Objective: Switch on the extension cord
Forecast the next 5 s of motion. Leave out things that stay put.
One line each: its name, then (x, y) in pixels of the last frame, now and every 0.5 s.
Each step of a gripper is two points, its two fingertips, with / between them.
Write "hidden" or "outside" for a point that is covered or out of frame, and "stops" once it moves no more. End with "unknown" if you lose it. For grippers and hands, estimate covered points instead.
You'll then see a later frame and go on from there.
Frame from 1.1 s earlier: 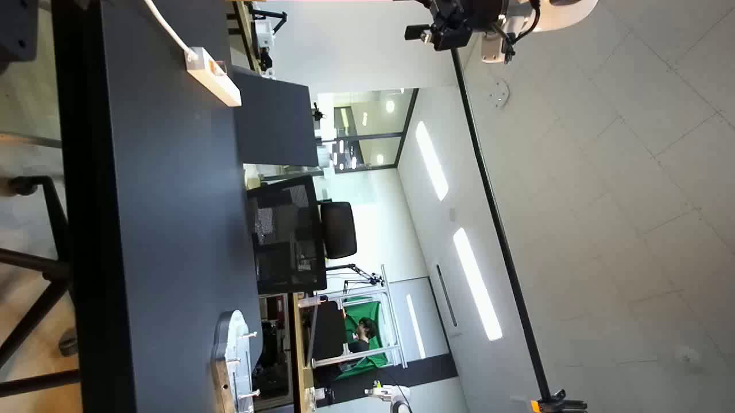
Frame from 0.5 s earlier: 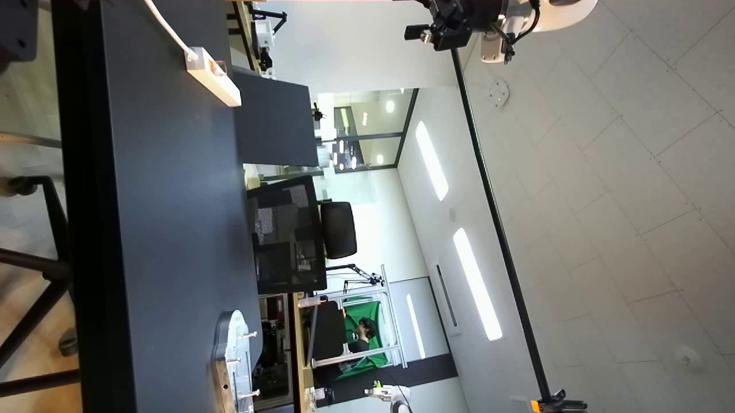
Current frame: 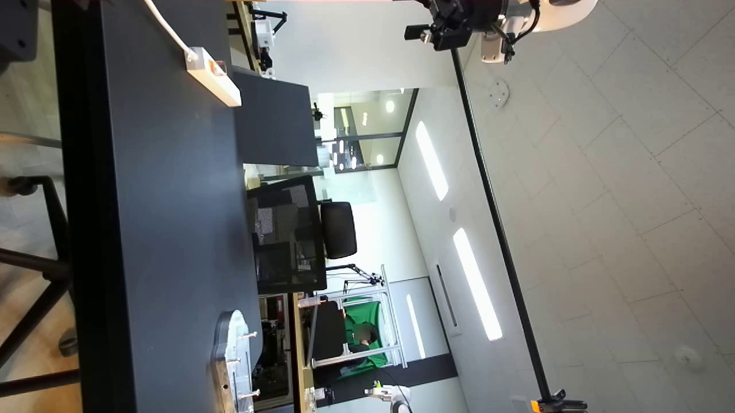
black two-finger gripper: (405, 33)/(394, 0) (382, 34)/(374, 1) (311, 21)/(310, 15) (275, 38)/(274, 33) (238, 55)/(237, 51) (229, 61)/(227, 57) (229, 61)/(227, 57) (225, 65)/(224, 61) (222, 67)/(221, 63) stops

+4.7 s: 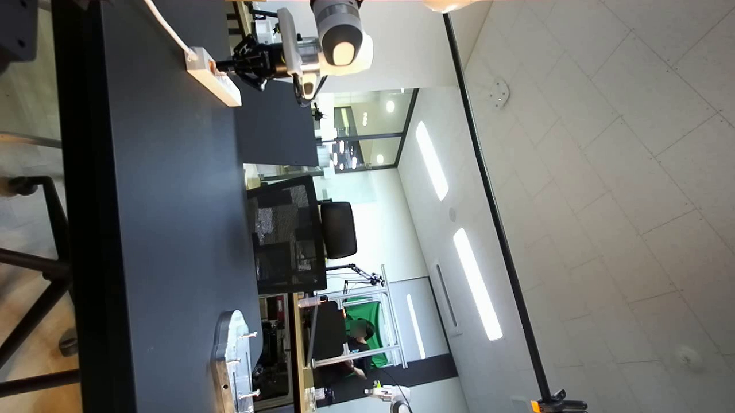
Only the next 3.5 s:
black two-finger gripper: (217, 68)/(216, 64) (216, 66)/(215, 63) (215, 65)/(213, 62) (213, 64)/(212, 61) (211, 64)/(209, 60) (209, 63)/(208, 60) (230, 67)/(228, 61) (270, 75)/(265, 64)

